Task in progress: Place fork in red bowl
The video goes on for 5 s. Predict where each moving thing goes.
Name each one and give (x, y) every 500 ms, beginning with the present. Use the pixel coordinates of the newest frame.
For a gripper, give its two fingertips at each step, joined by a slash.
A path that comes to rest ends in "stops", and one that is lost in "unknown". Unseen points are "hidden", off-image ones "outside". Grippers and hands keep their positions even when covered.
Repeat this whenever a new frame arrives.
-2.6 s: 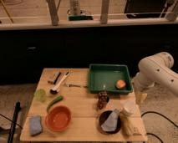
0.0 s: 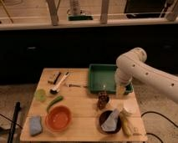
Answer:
robot's right gripper: (120, 98)/(118, 79) (111, 96)/(110, 77) (103, 93)/(104, 75) (98, 90)/(100, 73) (94, 89)/(96, 73) (88, 89)/(91, 73) (85, 89)/(90, 74) (84, 89)/(89, 74) (84, 89)/(89, 75) (84, 90)/(89, 76) (81, 90)/(84, 76)

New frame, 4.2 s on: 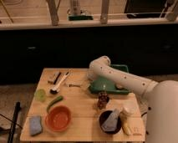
metal fork: (76, 86) (76, 86) (76, 86) (76, 86) (76, 86) (76, 86) (76, 86) (75, 87) (75, 89) (75, 90) (75, 91)
robot's right gripper: (84, 90)/(89, 76) (83, 90)/(88, 76) (79, 91)/(81, 76) (76, 92)/(77, 78) (74, 94)/(75, 80) (73, 95)/(74, 81) (74, 94)/(74, 86) (74, 90)/(74, 89) (75, 90)/(75, 89) (74, 89)/(74, 89) (72, 84)/(72, 83)

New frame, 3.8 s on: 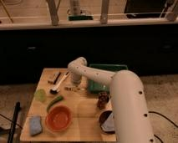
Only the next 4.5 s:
metal fork: (75, 89) (75, 90) (75, 91) (75, 91) (75, 92) (75, 93) (75, 94) (75, 95) (75, 96) (75, 96)
robot's right gripper: (75, 90)/(75, 89) (75, 90)/(75, 89) (73, 86)/(73, 85) (71, 83)/(71, 82) (74, 85)/(73, 84) (74, 86)/(74, 86) (75, 88)/(75, 87) (76, 90)/(75, 89) (76, 94)/(75, 93) (75, 98)/(74, 97)

